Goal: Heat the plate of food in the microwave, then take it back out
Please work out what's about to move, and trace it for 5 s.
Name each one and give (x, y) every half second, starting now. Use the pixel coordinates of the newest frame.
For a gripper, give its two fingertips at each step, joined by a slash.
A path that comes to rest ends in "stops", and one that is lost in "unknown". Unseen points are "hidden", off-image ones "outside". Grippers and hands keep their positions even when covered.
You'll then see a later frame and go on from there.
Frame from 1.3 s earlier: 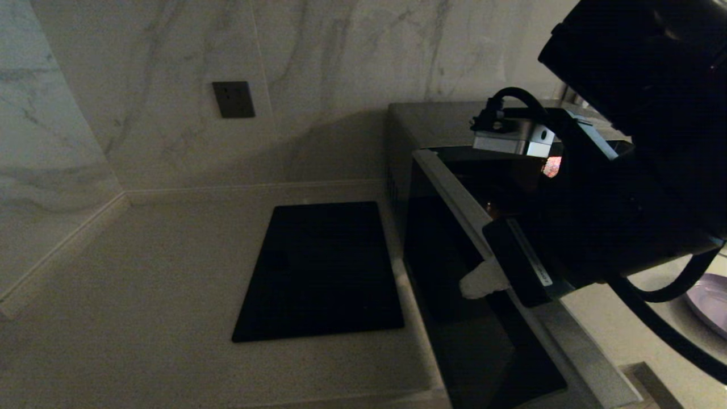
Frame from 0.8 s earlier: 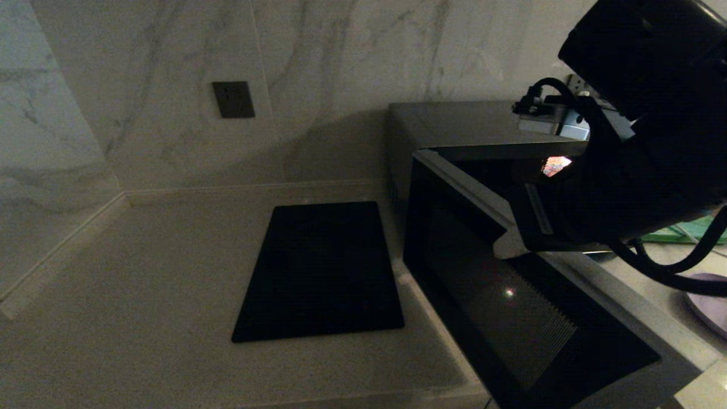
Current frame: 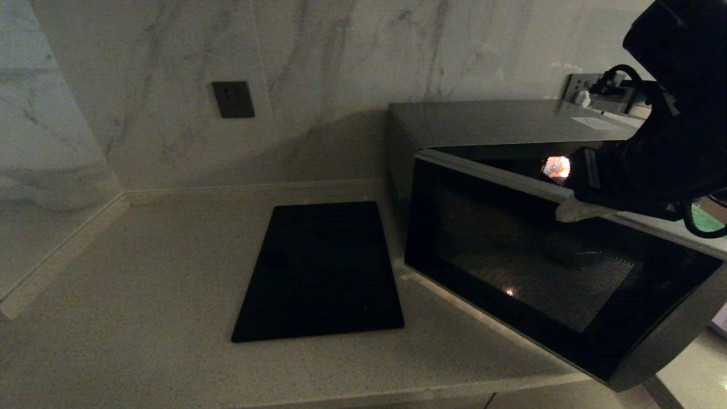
microwave door: (550, 256) (543, 236) (536, 224) (528, 216) (520, 208) stops
robot's right gripper: (565, 215)/(567, 215) (590, 196)/(591, 197) (591, 183)/(592, 183) (588, 160)/(589, 161) (582, 160)/(584, 161) (570, 188)/(571, 189) (668, 188)/(670, 189) outside outside outside outside

